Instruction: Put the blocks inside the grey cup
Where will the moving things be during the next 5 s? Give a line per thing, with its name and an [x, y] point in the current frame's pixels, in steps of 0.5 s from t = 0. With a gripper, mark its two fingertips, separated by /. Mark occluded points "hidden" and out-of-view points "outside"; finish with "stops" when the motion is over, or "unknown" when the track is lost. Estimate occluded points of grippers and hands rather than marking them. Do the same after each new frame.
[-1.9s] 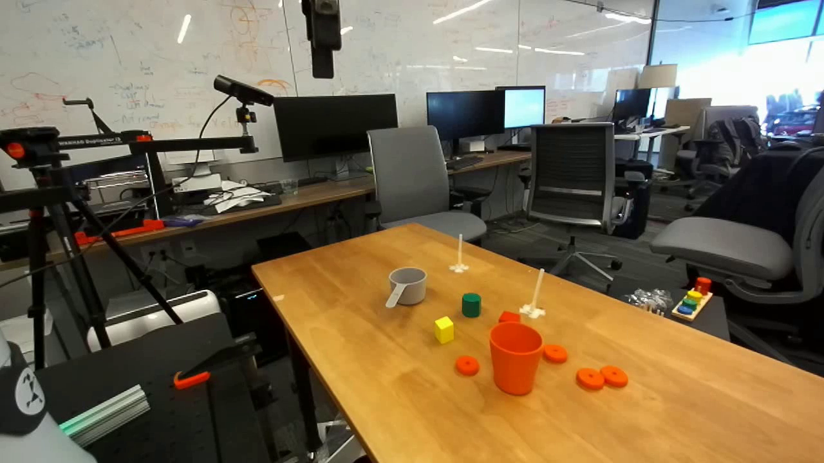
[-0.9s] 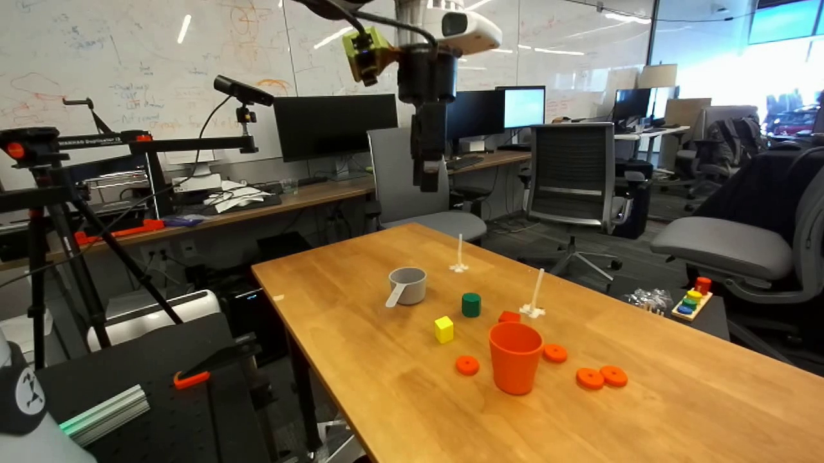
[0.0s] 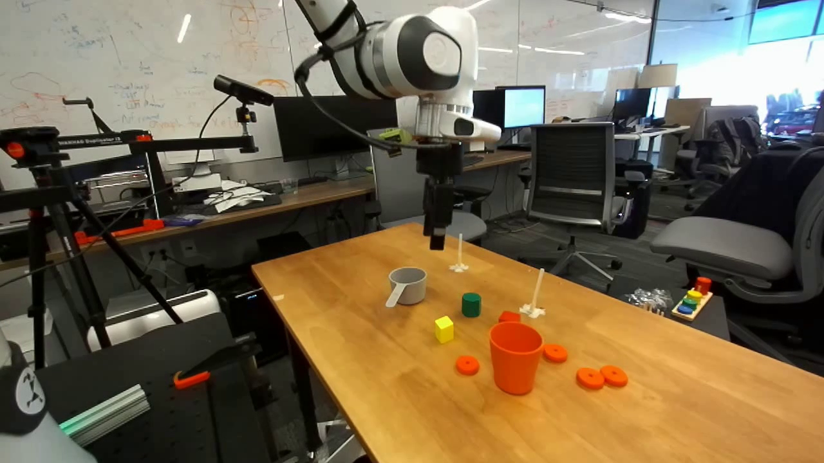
green cylinder block: [471, 305] [471, 305] [471, 305] [471, 305] [471, 305] [471, 305] [471, 305] [470, 303] [470, 272] [450, 260] [424, 257]
gripper: [438, 250]/[430, 237] [456, 289]/[448, 275] [477, 292]/[469, 279] [467, 295]/[461, 283] [466, 278]/[461, 270] [468, 296]/[464, 287] [476, 308]/[472, 297] [472, 318]/[470, 309] [477, 295]/[475, 288] [435, 234]/[433, 228] [392, 244]/[392, 238]

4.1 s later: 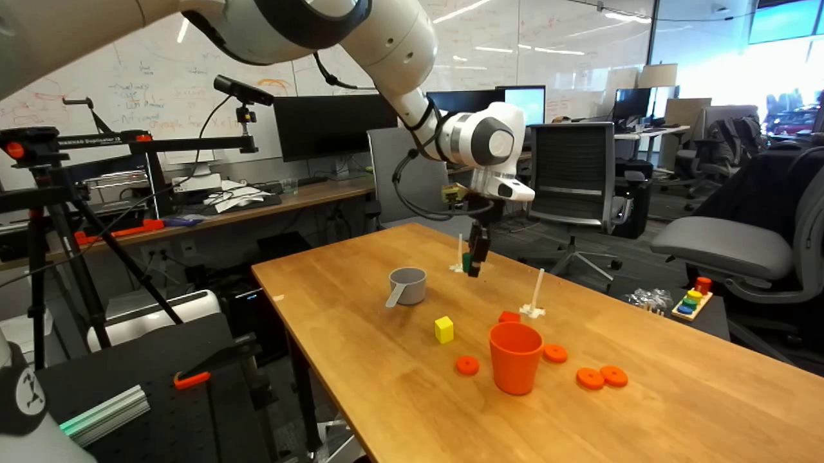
green cylinder block: [470, 262] [443, 259] [417, 257] [401, 261] [407, 278] stops
yellow cube block: [444, 329] [444, 329] [444, 329] [444, 329] [444, 329] [444, 329] [445, 330] [448, 330] [459, 327] stops
gripper: [474, 277]/[472, 270] [417, 230]/[416, 224] [393, 252]/[392, 245] [401, 270]/[401, 261] [423, 262]/[418, 252] [434, 271]/[426, 264] [428, 314]/[418, 305] [452, 334]/[439, 323] [457, 327]/[443, 317] [457, 320]/[443, 310] [463, 326]/[450, 316]

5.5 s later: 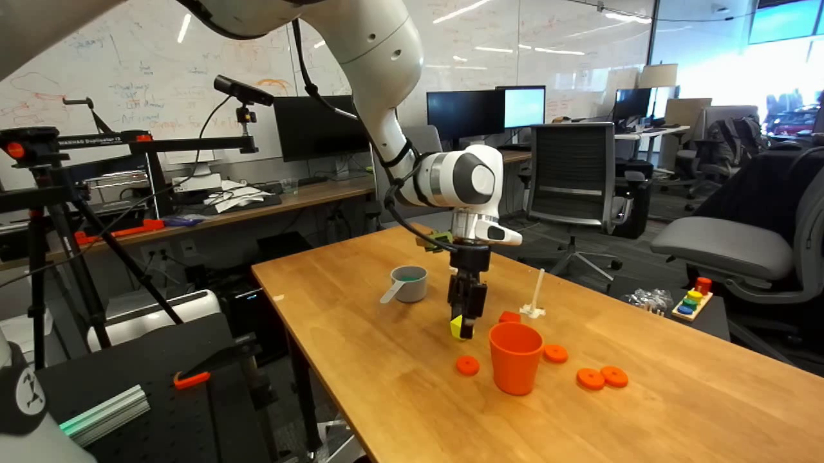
yellow cube block: [461, 327] [463, 322] [450, 280] [423, 245] [414, 270] stops
gripper: [467, 338]/[457, 329] [467, 341]/[461, 336] [453, 291]/[447, 286] [420, 249]/[415, 245] [400, 259]/[393, 250] [429, 260]/[417, 248] [488, 266]/[477, 256] [489, 281]/[487, 268] [492, 293]/[493, 278] [487, 309]/[496, 292] [503, 317]/[517, 300]

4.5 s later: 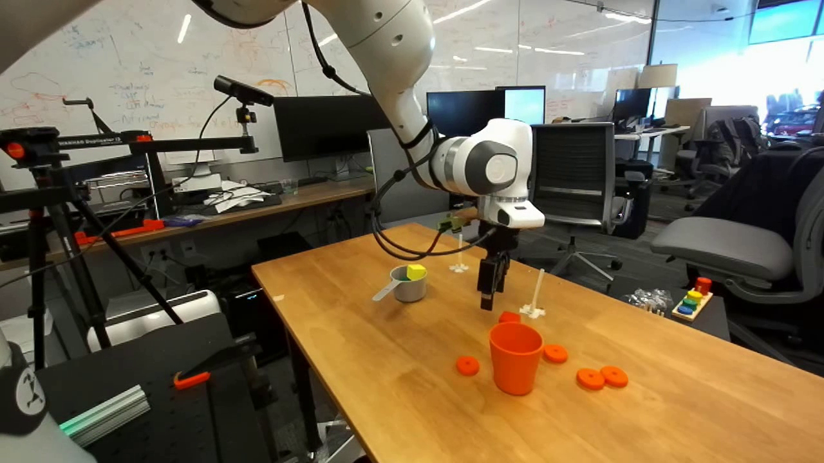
red cube block: [509, 323] [509, 323] [509, 322] [514, 320] [503, 310] [474, 274] [442, 244] [415, 242] [395, 251] [392, 261] [402, 277]
gripper: [487, 309]/[498, 292] [504, 318]/[518, 301] [493, 332]/[507, 315] [501, 327]/[506, 319] [494, 322]/[499, 314] [463, 281]/[467, 274] [434, 243]/[438, 237] [402, 248]/[407, 242] [384, 255]/[389, 249] [379, 264]/[384, 258] [382, 270]/[391, 258]

